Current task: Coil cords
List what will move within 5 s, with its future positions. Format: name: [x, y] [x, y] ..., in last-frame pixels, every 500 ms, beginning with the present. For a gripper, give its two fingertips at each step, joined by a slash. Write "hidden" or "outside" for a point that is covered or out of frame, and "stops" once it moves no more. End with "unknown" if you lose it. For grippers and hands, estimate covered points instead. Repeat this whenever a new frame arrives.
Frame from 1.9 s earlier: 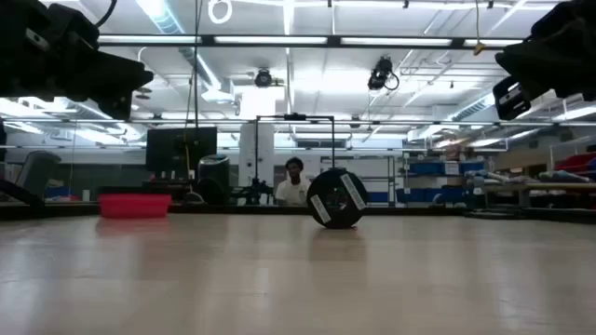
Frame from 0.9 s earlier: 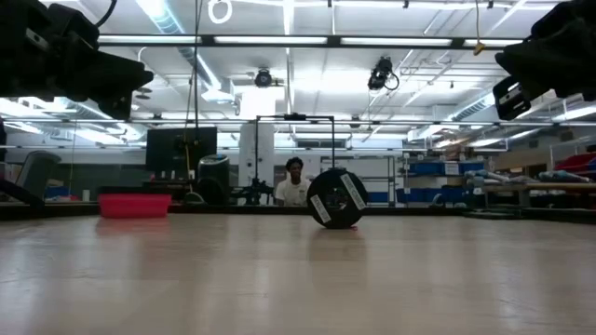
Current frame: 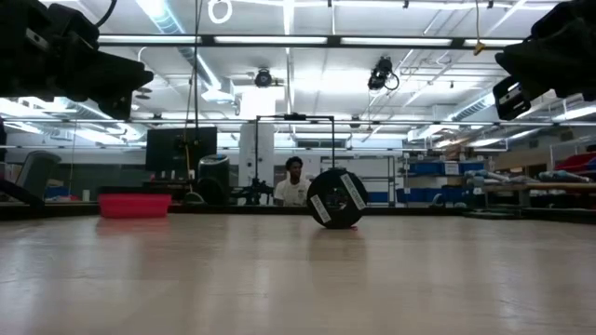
robot's left gripper: [150, 78]/[141, 70] [150, 76]/[142, 69] [149, 34]/[140, 25] [148, 30]/[139, 19] [148, 31]/[139, 20] [151, 34]/[143, 22] [152, 39]/[145, 26] [161, 70]/[157, 59] [168, 81]/[164, 72] [168, 83]/[165, 73] [180, 105]/[179, 97]
robot's right gripper: [507, 56]/[501, 61] [507, 56]/[501, 61] [507, 56]/[501, 61] [507, 56]/[501, 61] [507, 56]/[501, 61] [507, 56]/[501, 61] [489, 48]/[484, 53] [469, 45]/[466, 50] [432, 82]/[430, 86] [387, 101]/[386, 105] [382, 100]/[382, 105]

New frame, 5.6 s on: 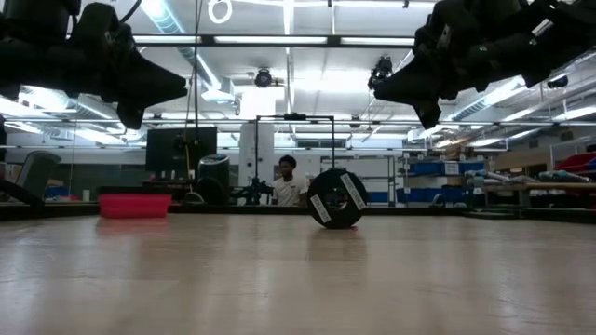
black wire spool: [337, 198] [337, 198] [337, 198] [337, 198] [337, 198] [337, 198] [337, 198] [336, 197] [337, 172] [338, 132] [336, 111]
red wire: [338, 200] [338, 200] [338, 200] [338, 200] [338, 200] [338, 200] [337, 200] [337, 199] [336, 175] [337, 135] [335, 114]
robot's left gripper: [186, 92]/[185, 84] [186, 115]/[184, 107] [227, 101]/[228, 95] [266, 120]/[269, 115] [268, 119]/[269, 114] [273, 152]/[272, 148] [278, 159]/[278, 155] [277, 160]/[278, 156] [277, 160]/[278, 157] [283, 141]/[285, 137] [280, 138]/[282, 136]
robot's right gripper: [378, 91]/[377, 95] [377, 120]/[377, 124] [375, 130]/[374, 132] [377, 133]/[376, 137] [361, 158]/[359, 162] [344, 170]/[342, 173] [348, 182]/[346, 185] [351, 189]/[351, 189] [351, 177]/[351, 177] [361, 120]/[361, 120] [356, 107]/[356, 107]

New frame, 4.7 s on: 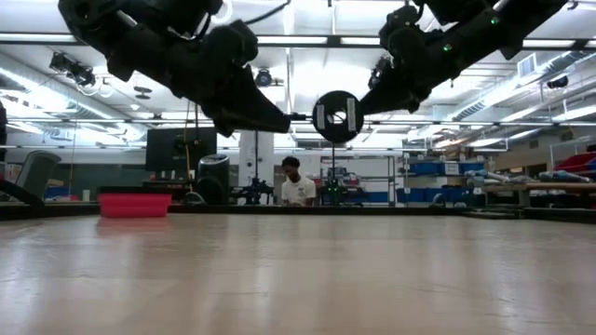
black wire spool: [338, 116] [335, 110] [335, 110] [329, 109] [318, 107] [310, 104] [310, 103] [310, 103] [316, 115] [323, 129] [318, 117]
red wire: [337, 119] [334, 113] [333, 113] [327, 112] [316, 109] [308, 107] [307, 105] [307, 106] [312, 112] [319, 119] [316, 115]
robot's left gripper: [287, 129]/[289, 124] [276, 142]/[278, 141] [276, 140]/[280, 138] [269, 148]/[275, 146] [283, 125]/[288, 124] [270, 139]/[275, 141] [276, 138]/[280, 139] [281, 131]/[284, 130] [277, 132]/[277, 132] [278, 103]/[278, 103] [301, 109]/[301, 109]
robot's right gripper: [356, 110]/[356, 110] [353, 102]/[353, 102] [354, 107]/[354, 107] [349, 96]/[349, 96] [339, 99]/[339, 99] [330, 102]/[330, 102] [330, 102]/[330, 102] [330, 102]/[330, 102] [332, 107]/[332, 107] [341, 121]/[341, 121] [334, 109]/[334, 109]

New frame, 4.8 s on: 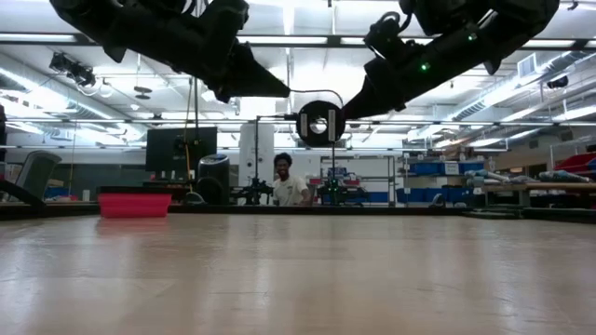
black wire spool: [320, 124] [314, 107] [313, 97] [312, 86] [314, 80] [325, 87] [336, 94] [348, 106] [367, 136] [373, 151] [360, 143]
red wire: [319, 114] [312, 116] [313, 106] [313, 96] [313, 90] [309, 96] [306, 103] [302, 112] [296, 131] [291, 148] [287, 162]
robot's left gripper: [290, 93]/[290, 93] [289, 152]/[289, 152] [254, 126]/[254, 126] [287, 66]/[287, 66] [278, 134]/[278, 134] [224, 162]/[224, 162] [237, 87]/[237, 87] [212, 128]/[212, 128] [193, 127]/[193, 127] [215, 117]/[215, 117] [204, 129]/[204, 129]
robot's right gripper: [338, 117]/[338, 117] [332, 102]/[332, 102] [350, 134]/[350, 134] [347, 110]/[347, 110] [326, 75]/[326, 75] [363, 141]/[363, 141] [383, 135]/[383, 135] [343, 84]/[343, 84] [351, 123]/[351, 123] [398, 111]/[398, 111] [337, 35]/[338, 35]

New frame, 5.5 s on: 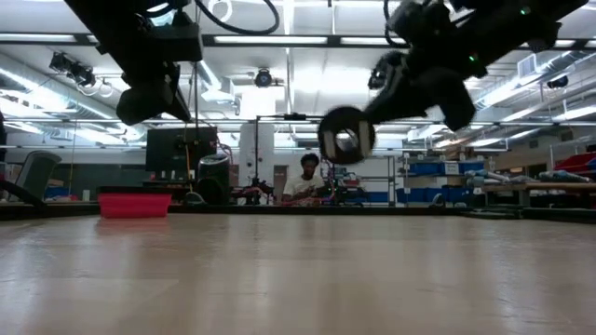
black wire spool: [346, 135] [346, 112] [346, 90] [344, 70] [338, 60] [333, 51] [328, 45] [332, 54] [332, 61] [325, 59] [322, 54]
red wire: [282, 177] [286, 177] [291, 178] [294, 178] [291, 173] [288, 168] [287, 167] [292, 176] [296, 184] [293, 183] [291, 182]
robot's left gripper: [187, 117]/[187, 117] [193, 112]/[193, 112] [219, 101]/[218, 107] [264, 94]/[273, 90] [302, 107]/[313, 98] [312, 103]/[324, 93] [334, 121]/[346, 114] [334, 129]/[334, 129] [308, 105]/[308, 105] [305, 113]/[315, 111] [300, 120]/[306, 120]
robot's right gripper: [364, 125]/[364, 125] [402, 134]/[402, 134] [380, 85]/[380, 85] [360, 59]/[360, 59] [348, 49]/[348, 49] [343, 43]/[343, 43] [343, 43]/[343, 43] [344, 48]/[344, 48] [348, 56]/[348, 56] [341, 56]/[341, 56] [338, 50]/[338, 50]

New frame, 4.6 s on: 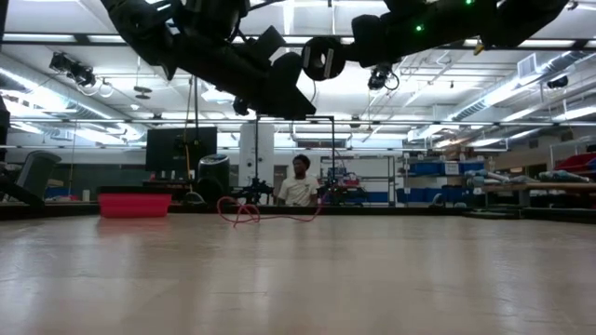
black wire spool: [323, 59] [321, 53] [325, 80] [339, 83] [323, 56] [362, 110] [363, 127] [362, 130] [389, 123] [353, 66] [336, 11]
red wire: [292, 182] [291, 181] [281, 177] [281, 170] [276, 173] [281, 161] [272, 169] [264, 176] [272, 159] [262, 162] [258, 162]
robot's left gripper: [304, 114]/[314, 112] [301, 124]/[303, 124] [291, 112]/[291, 112] [295, 67]/[295, 67] [289, 133]/[289, 133] [278, 90]/[278, 90] [251, 131]/[251, 131] [230, 123]/[230, 123] [248, 82]/[247, 82] [233, 123]/[233, 123] [263, 139]/[263, 139]
robot's right gripper: [340, 55]/[340, 55] [338, 51]/[338, 51] [340, 67]/[340, 67] [358, 83]/[358, 83] [339, 37]/[339, 37] [382, 119]/[382, 119] [342, 52]/[342, 52] [384, 127]/[384, 127] [408, 113]/[408, 113] [369, 54]/[369, 54] [349, 10]/[349, 10]

